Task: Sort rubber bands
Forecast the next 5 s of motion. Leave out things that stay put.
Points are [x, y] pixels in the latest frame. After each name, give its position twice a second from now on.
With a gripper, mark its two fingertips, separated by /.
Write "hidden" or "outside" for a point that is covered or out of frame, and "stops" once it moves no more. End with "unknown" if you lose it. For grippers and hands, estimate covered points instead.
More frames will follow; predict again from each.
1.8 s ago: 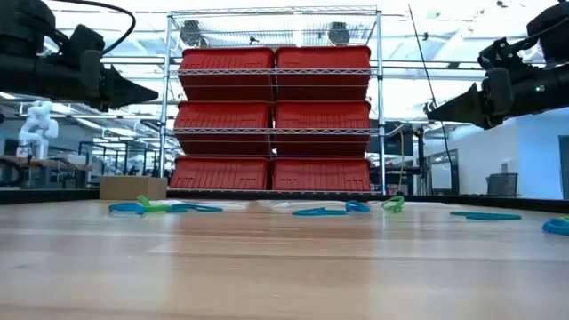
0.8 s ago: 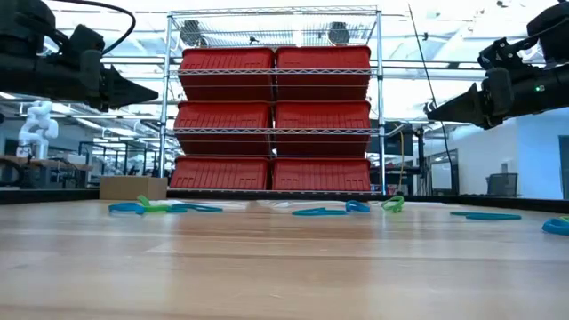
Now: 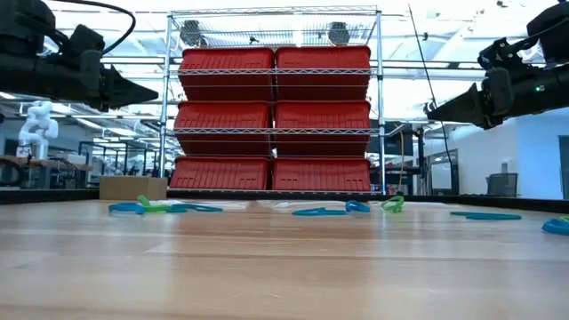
clear zip bag: [411, 204] [411, 204] [411, 204] [411, 204] [411, 204] [411, 204] [410, 204] [410, 196] [360, 154] [327, 148] [294, 142]
robot's left gripper: [158, 100]/[158, 100] [158, 100]/[158, 100] [158, 100]/[158, 99] [158, 100]/[158, 99] [158, 100]/[158, 99] [158, 99]/[158, 99] [158, 99]/[158, 99] [158, 99]/[158, 99] [159, 82]/[159, 81] [154, 48]/[155, 47] [164, 54]/[164, 53]
robot's right gripper: [426, 118]/[426, 118] [420, 94]/[420, 94] [418, 178]/[423, 173] [403, 196]/[408, 190] [394, 201]/[395, 194] [412, 208]/[407, 199] [401, 206]/[401, 205] [394, 189]/[394, 189] [350, 106]/[350, 106] [302, 70]/[302, 70] [281, 95]/[281, 95]

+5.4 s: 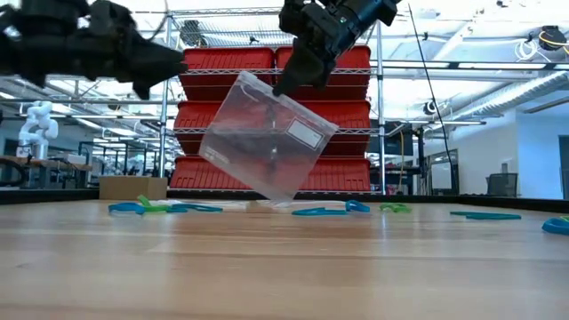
clear zip bag: [268, 137] [266, 137] [268, 136] [276, 134] [296, 121] [293, 122] [298, 116] [283, 123] [282, 122] [281, 118] [279, 117]
robot's left gripper: [195, 70]/[191, 60] [242, 87]/[240, 78] [245, 87]/[244, 84] [246, 92]/[246, 92] [260, 68]/[260, 68] [260, 68]/[260, 68] [262, 62]/[262, 62] [262, 61]/[262, 61] stops
robot's right gripper: [274, 91]/[274, 91] [274, 91]/[274, 91] [276, 93]/[276, 93] [282, 95]/[283, 95] [277, 59]/[277, 67] [268, 55]/[269, 60] [268, 58]/[268, 59] [281, 71]/[281, 71] [312, 94]/[312, 94] [337, 104]/[337, 104] [349, 108]/[349, 109]

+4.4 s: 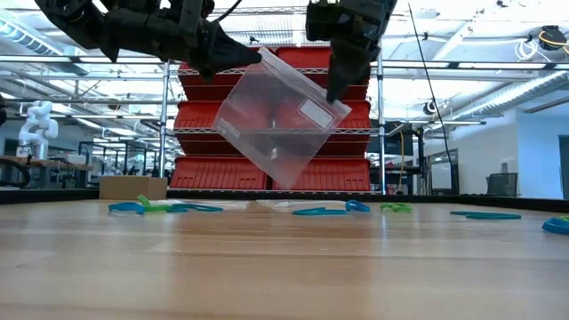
clear zip bag: [281, 118] [279, 118] [279, 116] [279, 117] [269, 120] [279, 122] [275, 122] [271, 121] [269, 120] [253, 117] [260, 117]
robot's right gripper: [333, 102]/[333, 102] [349, 108]/[349, 108] [352, 95]/[353, 99] [301, 66]/[301, 66] [295, 77]/[295, 77] [298, 66]/[298, 66] [295, 73]/[295, 73] [288, 79]/[288, 79] [279, 84]/[279, 84] [259, 87]/[259, 87] [264, 86]/[264, 87]

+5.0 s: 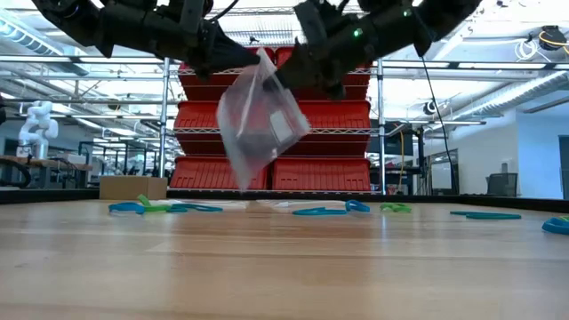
clear zip bag: [260, 117] [257, 111] [254, 104] [255, 97] [265, 95] [284, 100] [293, 106] [287, 112] [290, 121] [285, 121] [282, 124]
robot's left gripper: [258, 59]/[258, 59] [259, 55]/[259, 55] [260, 44]/[260, 44] [262, 34]/[262, 34] [283, 40]/[283, 40] [277, 33]/[277, 33] [276, 40]/[276, 40] [274, 51]/[274, 51] [272, 61]/[272, 61] [267, 58]/[267, 58] [266, 63]/[266, 63]
robot's right gripper: [264, 86]/[264, 87] [254, 69]/[264, 82] [252, 57]/[259, 70] [256, 65]/[256, 66] [251, 67]/[255, 75] [274, 72]/[284, 88] [302, 55]/[308, 71] [299, 41]/[307, 62] [327, 21]/[330, 42] [438, 121]/[432, 127] [525, 158]/[494, 163]

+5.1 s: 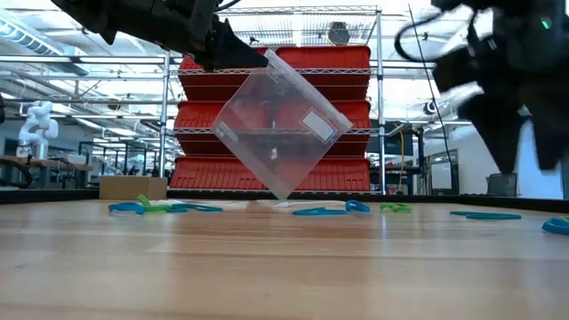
clear zip bag: [281, 124] [282, 124] [282, 124] [282, 124] [287, 116] [289, 112] [290, 111] [292, 110] [293, 109] [292, 108] [284, 108]
blue rubber band: [560, 227] [556, 227] [449, 153] [356, 64] [321, 56] [313, 60] [314, 57] [313, 57] [310, 59] [309, 58] [301, 61]
robot's left gripper: [266, 63]/[266, 63] [266, 62]/[266, 62] [266, 62]/[266, 62] [266, 62]/[266, 62] [269, 52]/[269, 52] stops
robot's right gripper: [547, 180]/[511, 180] [550, 233]/[535, 231] [436, 149]/[436, 149] [342, 46]/[342, 46] [320, 52]/[320, 52] [323, 38]/[323, 38] [320, 45]/[320, 45] [323, 46]/[323, 46] [311, 59]/[311, 59] [310, 53]/[310, 53] [307, 55]/[307, 55]

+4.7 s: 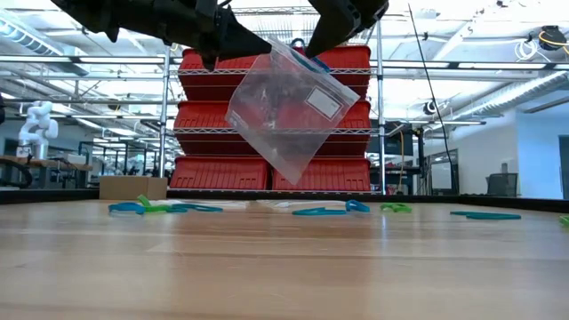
clear zip bag: [292, 108] [279, 108] [265, 106] [262, 99] [271, 98] [279, 96] [287, 95] [281, 102] [265, 116] stops
blue rubber band: [309, 57] [296, 64] [284, 70] [278, 71] [277, 71] [281, 90] [286, 110] [279, 125] [264, 136] [261, 140] [260, 140]
blue rubber band: [357, 206] [357, 206] [357, 206] [357, 206] [357, 206] [357, 206] [357, 206] [357, 206] [357, 206] [356, 207] [326, 146]
robot's left gripper: [269, 49]/[269, 49] [269, 49]/[269, 49] [269, 48]/[269, 48] [270, 43]/[270, 43] [269, 44]/[269, 44] [270, 44]/[270, 44] [271, 37]/[271, 37] [265, 59]/[265, 59] [253, 58]/[253, 58] stops
robot's right gripper: [309, 52]/[309, 52] [302, 63]/[302, 63] [281, 72]/[283, 73] [270, 60]/[276, 63] [265, 53]/[267, 54] [267, 51]/[275, 61] outside/[292, 14] [362, 94]/[363, 99] [359, 180]/[363, 179] [357, 222]/[361, 219] [333, 158]/[333, 158]

